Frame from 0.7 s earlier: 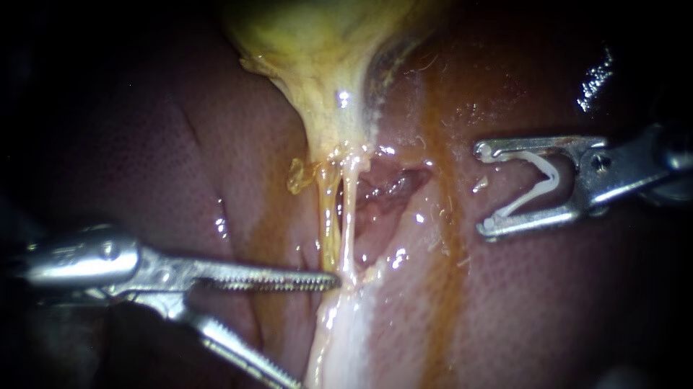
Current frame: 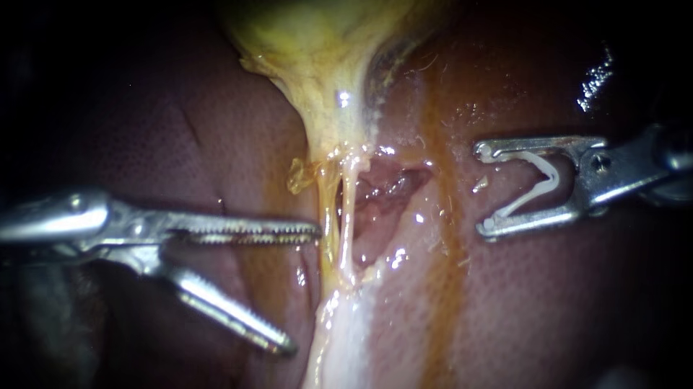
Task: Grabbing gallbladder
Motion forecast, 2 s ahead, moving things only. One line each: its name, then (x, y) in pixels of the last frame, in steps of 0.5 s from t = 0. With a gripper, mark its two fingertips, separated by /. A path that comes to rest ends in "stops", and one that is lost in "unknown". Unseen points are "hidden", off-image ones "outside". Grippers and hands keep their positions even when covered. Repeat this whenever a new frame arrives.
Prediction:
left gripper: (321, 232)/(293, 350) (319, 186)/(301, 287) (318, 140)/(309, 224) (320, 148)/(318, 200) (321, 157)/(319, 181)

